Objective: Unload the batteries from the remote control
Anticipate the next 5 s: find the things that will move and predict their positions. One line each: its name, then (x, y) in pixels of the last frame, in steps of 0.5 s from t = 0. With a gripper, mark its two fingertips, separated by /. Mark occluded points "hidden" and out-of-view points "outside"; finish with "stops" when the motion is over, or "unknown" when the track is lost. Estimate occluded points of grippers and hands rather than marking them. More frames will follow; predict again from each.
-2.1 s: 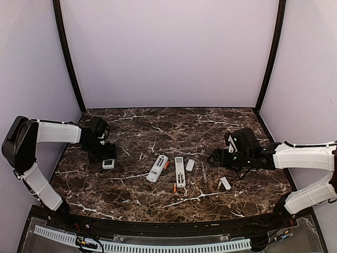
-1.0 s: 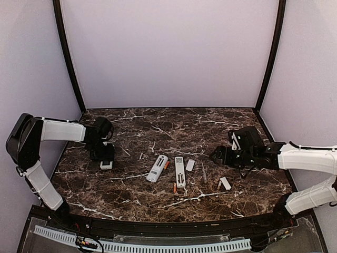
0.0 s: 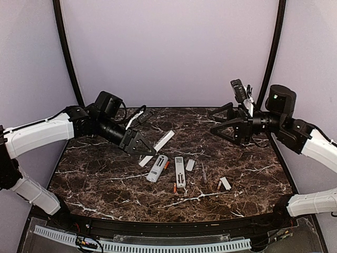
wide white remote with green label: (156, 149) (161, 155) (163, 160) (163, 161) (164, 160) (164, 159) (164, 159) (167, 175) (166, 202) (157, 210) (157, 210)
robot's left gripper: (153, 152)/(154, 153) (160, 161)/(157, 160) (163, 165)/(158, 163) (163, 167)/(159, 164) (165, 166)/(160, 162) (165, 166)/(160, 161) (164, 166)/(160, 161) (167, 163)/(162, 158) (159, 146)/(166, 150) (152, 179)/(170, 182) (146, 208)/(170, 212)
robot's right gripper: (211, 131)/(208, 116) (188, 147)/(179, 130) (182, 152)/(175, 140) (181, 152)/(176, 146) (180, 155)/(175, 147) (180, 156)/(175, 148) (179, 156)/(175, 149) (177, 153)/(175, 148) (185, 146)/(185, 146) (198, 144)/(207, 140) (205, 144)/(217, 141)

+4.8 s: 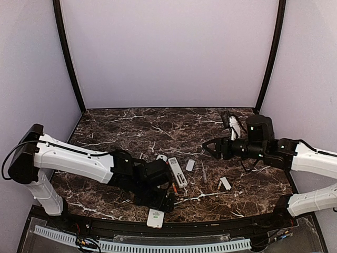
wide white remote with green label: (157, 210) (157, 210) (157, 210) (161, 203) (173, 190) (184, 178) (190, 158) (194, 136) (194, 126) (193, 125) (191, 130)
wide white battery cover: hidden hidden hidden hidden hidden (199, 167) (204, 153) (210, 134) (212, 124) (212, 124) (209, 128)
robot's left gripper: (150, 203)/(173, 208) (146, 208)/(167, 214) (150, 209)/(163, 214) (149, 195)/(162, 202) (169, 172)/(178, 183) (181, 170)/(186, 183) (179, 163)/(188, 180) (168, 135)/(182, 136) (181, 126)/(183, 123) (182, 124)/(183, 124) (179, 128)/(180, 127)
robot's right gripper: (204, 145)/(215, 142) (206, 145)/(218, 142) (206, 146)/(219, 143) (209, 147)/(222, 147) (199, 165)/(205, 166) (190, 167)/(194, 169) (192, 163)/(193, 164) (206, 129)/(206, 130) (203, 123)/(203, 123) (203, 122)/(203, 122) (207, 122)/(206, 124)

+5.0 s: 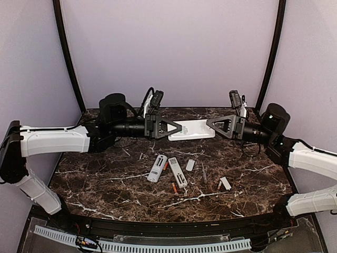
wide white remote with green label: (191, 130) (189, 127) (189, 127) (188, 128) (188, 128) (187, 129) (186, 129) stops
wide white battery cover: (209, 129) (206, 125) (206, 126) (206, 126) (205, 126) (204, 128) (202, 128) stops
robot's right gripper: (207, 122)/(206, 124) (205, 126)/(204, 127) (203, 126)/(203, 127) (203, 126)/(202, 126) (202, 126)/(202, 127) (203, 126)/(204, 128) (205, 125)/(206, 126) (205, 126)/(205, 126) (202, 127)/(205, 131) (197, 132)/(198, 135) (198, 130)/(198, 131)

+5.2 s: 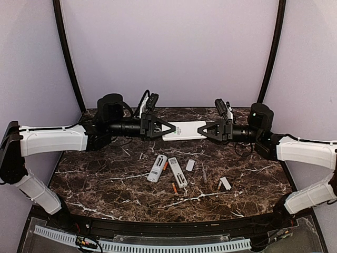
wide white remote with green label: (184, 131) (184, 131) (185, 133) (184, 133) (183, 135) (180, 140) (177, 145) (176, 146) (175, 147) stops
wide white battery cover: (201, 130) (201, 131) (201, 132) (200, 132) (199, 135) (195, 141) (191, 146) (190, 147) (189, 147) stops
robot's left gripper: (174, 130)/(175, 129) (174, 131)/(175, 130) (174, 132)/(174, 131) (173, 132)/(173, 131) (172, 135)/(173, 134) (169, 140)/(170, 139) (167, 144)/(168, 142) (166, 145)/(167, 143) (165, 145)/(167, 144) stops
robot's right gripper: (199, 130)/(198, 132) (198, 131)/(198, 134) (200, 132)/(200, 134) (201, 131)/(201, 133) (200, 134)/(200, 135) (198, 139)/(199, 141) (197, 139)/(200, 143) (189, 145)/(196, 148) (186, 150)/(194, 152) (183, 152)/(192, 153) (184, 151)/(190, 152)

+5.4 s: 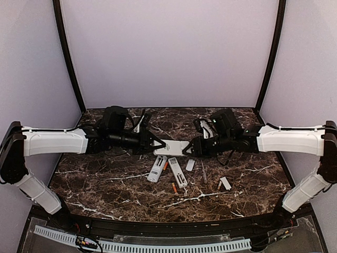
wide white remote with green label: (172, 148) (169, 150) (169, 150) (168, 150) (168, 151) (168, 151) (168, 151) (167, 151) (163, 151) (155, 146) (153, 158)
wide white battery cover: (185, 148) (182, 150) (181, 151) (181, 151) (181, 151) (180, 151) (181, 152) (184, 153) (195, 154) (203, 152) (204, 150)
robot's left gripper: (163, 146)/(164, 145) (159, 148)/(161, 146) (160, 149)/(162, 147) (160, 149)/(161, 147) (159, 149)/(161, 148) (159, 150)/(161, 148) (159, 150)/(161, 149) (158, 150)/(160, 148) (155, 149)/(157, 148) (147, 145)/(149, 143) (146, 157)/(147, 156)
robot's right gripper: (184, 152)/(190, 153) (191, 150)/(196, 151) (185, 153)/(195, 154) (179, 156)/(189, 157) (177, 155)/(185, 156) (178, 156)/(185, 157) (179, 155)/(184, 156) (184, 155)/(190, 156) (193, 161)/(199, 162) (202, 157)/(208, 157) (202, 154)/(212, 154)

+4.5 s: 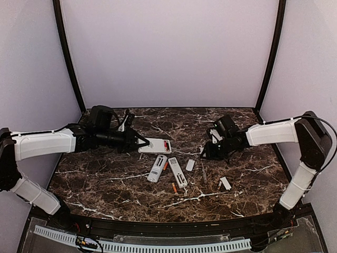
wide white remote with green label: (155, 146) (153, 158) (149, 183) (149, 193) (151, 194) (151, 195) stops
wide white battery cover: (203, 152) (204, 150) (203, 150) (203, 151) (202, 151) (201, 155) (200, 158) stops
robot's left gripper: (147, 145)/(149, 143) (146, 156)/(147, 154) (142, 180)/(144, 179) (143, 189)/(145, 188) (142, 191)/(146, 189) (133, 190)/(145, 188) (124, 156)/(138, 153) (99, 125)/(112, 119) stops
robot's right gripper: (202, 157)/(208, 157) (202, 154)/(212, 154) (200, 154)/(213, 154) (201, 155)/(214, 156) (199, 154)/(215, 154) (198, 152)/(215, 153) (214, 141)/(230, 143) (227, 142)/(240, 144) (205, 169)/(217, 170) (199, 174)/(208, 175) (204, 176)/(209, 176)

